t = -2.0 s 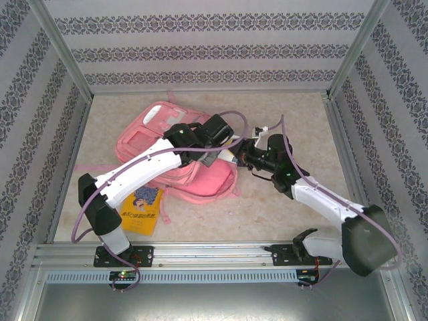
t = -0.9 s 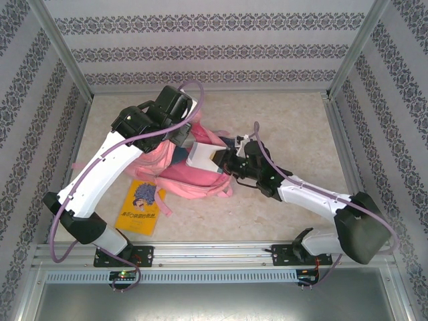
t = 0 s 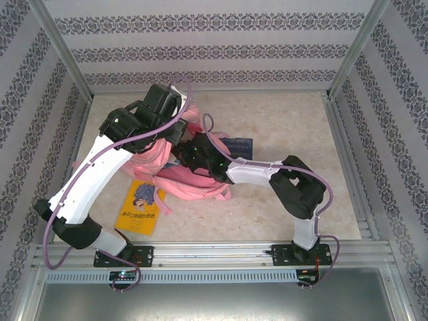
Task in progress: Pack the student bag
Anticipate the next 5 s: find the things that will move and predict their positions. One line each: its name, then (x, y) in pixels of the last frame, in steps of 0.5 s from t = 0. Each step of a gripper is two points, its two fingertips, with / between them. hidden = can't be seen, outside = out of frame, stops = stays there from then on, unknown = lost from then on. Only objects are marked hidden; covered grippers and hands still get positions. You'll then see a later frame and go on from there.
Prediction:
pink backpack: (174, 154) (173, 152) (171, 149) (169, 148) (162, 147) (150, 144) (151, 144) (156, 147) (160, 149) stops
dark blue book: (232, 151) (232, 151) (232, 151) (232, 151) (232, 151) (232, 151) (233, 155) (237, 172) (239, 184) (237, 190) (237, 192)
robot's left gripper: (177, 123)/(177, 123) (181, 123)/(181, 123) (178, 118)/(179, 118) (176, 119)/(177, 119) (185, 133)/(186, 133) (181, 140)/(181, 139) (190, 148)/(191, 147) (206, 163)/(211, 162) (204, 166)/(214, 166) (216, 200)/(225, 202) (220, 199)/(228, 200)
robot's right gripper: (172, 150)/(174, 152) (164, 139)/(166, 142) (142, 129)/(153, 138) (159, 135)/(169, 142) (187, 148)/(198, 151) (227, 149)/(227, 149) (233, 147)/(233, 147) (246, 165)/(247, 165) (239, 193)/(244, 194) (251, 188)/(258, 191) (245, 189)/(252, 192)

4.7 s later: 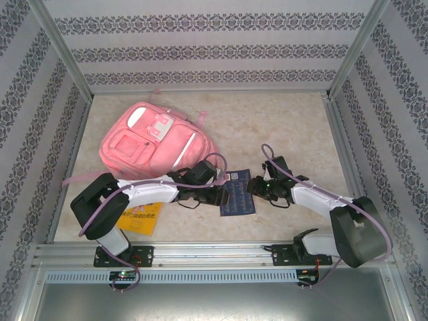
dark blue book: (237, 193) (237, 192) (237, 191) (237, 191) (238, 192) (238, 192) (237, 187) (236, 179) (234, 171) (235, 166) (234, 162)
robot's left gripper: (217, 199)/(226, 200) (220, 199)/(229, 200) (221, 199)/(230, 200) (222, 199)/(230, 200) (222, 199)/(230, 200) (223, 199)/(231, 200) (217, 199)/(226, 201) (214, 182)/(225, 181) (224, 179)/(227, 178) (226, 172)/(226, 171) (226, 167)/(227, 167)
robot's right gripper: (249, 189)/(256, 192) (245, 189)/(251, 192) (244, 186)/(249, 188) (239, 188)/(244, 191) (236, 194)/(242, 197) (241, 193)/(247, 195) (246, 193)/(247, 194) (243, 179)/(244, 180) (243, 175)/(243, 176) (242, 168)/(251, 176) (241, 164)/(244, 168)

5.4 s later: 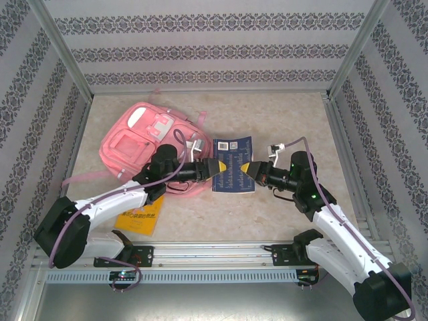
pink backpack: (160, 149) (160, 149) (160, 149) (160, 149) (160, 149) (160, 149) (160, 149) (160, 149) (160, 149) (166, 150) (182, 148)
dark blue book: (233, 165) (231, 156) (228, 148) (225, 139) (224, 139) (222, 139) (228, 146) (241, 163) (243, 176) (249, 176) (252, 182)
robot's left gripper: (222, 170)/(225, 167) (223, 161)/(224, 159) (222, 151)/(222, 151) (216, 133)/(216, 132) (213, 133)/(213, 133) (210, 133)/(210, 133) (210, 136)/(211, 135) (197, 139)/(206, 138) (181, 148)/(194, 149) (196, 147)/(198, 147) (220, 148)/(220, 148)
robot's right gripper: (242, 168)/(242, 169) (240, 171)/(241, 172) (247, 162)/(252, 169) (240, 157)/(241, 163) (235, 149)/(235, 154) (236, 145)/(236, 147) (232, 145)/(232, 145) (255, 161)/(256, 162) (249, 176)/(251, 177) (257, 176)/(258, 177) (260, 184)/(262, 185)

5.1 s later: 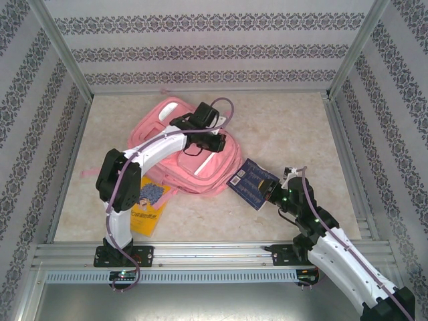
pink backpack: (185, 148) (197, 153) (202, 155) (200, 153) stops
dark blue book: (253, 184) (253, 183) (253, 175) (253, 170) (253, 169) (250, 172) (247, 177) (244, 186) (240, 178) (224, 161) (217, 151)
robot's left gripper: (223, 147)/(223, 147) (224, 141)/(224, 141) (220, 137)/(224, 139) (220, 144)/(233, 153) (231, 157)/(243, 170) (235, 163)/(235, 163) (228, 147)/(228, 147) (218, 141)/(218, 141) (211, 136)/(211, 136) stops
robot's right gripper: (260, 184)/(262, 185) (262, 185)/(263, 186) (258, 171)/(259, 173) (256, 165)/(257, 167) (256, 165)/(257, 167) (256, 166)/(257, 167) (256, 178)/(256, 179) (252, 188)/(253, 189) (249, 180)/(250, 181) (231, 160)/(232, 161) (224, 152)/(225, 154)

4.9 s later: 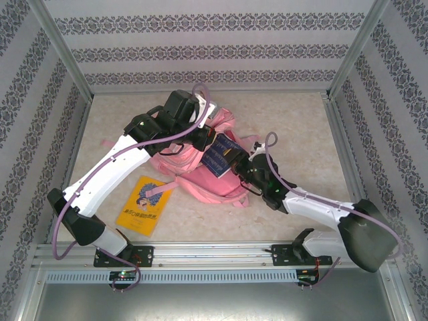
pink backpack: (199, 153) (199, 152) (202, 151) (204, 148) (203, 145) (200, 143) (198, 142) (196, 140) stops
robot's left gripper: (213, 134)/(213, 134) (213, 132)/(214, 132) (216, 127)/(217, 127) (221, 124)/(222, 124) (220, 120)/(220, 120) (216, 118)/(216, 118) (209, 111)/(210, 111) stops
robot's right gripper: (225, 153)/(226, 154) (216, 145)/(217, 146) (203, 134)/(204, 135) (194, 120)/(196, 127) (192, 115)/(195, 124) (195, 118)/(199, 128) (195, 120)/(201, 131) (195, 124)/(198, 131) (190, 123)/(191, 125) (197, 120)/(200, 129) (204, 129)/(209, 138)

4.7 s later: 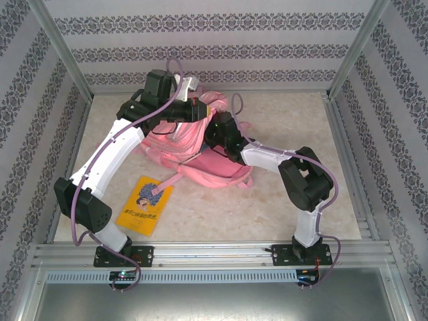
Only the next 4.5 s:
yellow book: (145, 205) (145, 205) (145, 205) (145, 205) (147, 205) (156, 202) (165, 200) (173, 202) stops
robot's left gripper: (208, 111)/(208, 111) (207, 110)/(207, 110) (211, 122)/(211, 122) (221, 155)/(228, 155) (166, 159)/(178, 155) (144, 211)/(155, 204) (169, 208)/(178, 202) (176, 203)/(186, 199) (150, 207)/(161, 202) (154, 209)/(162, 204)
robot's right gripper: (198, 121)/(202, 129) (212, 129)/(217, 138) (244, 147)/(251, 153) (260, 158)/(268, 163) (237, 175)/(246, 176) (209, 192)/(218, 189) (205, 193)/(214, 190) (205, 196)/(213, 193) (190, 203)/(200, 201) (183, 202)/(191, 201)

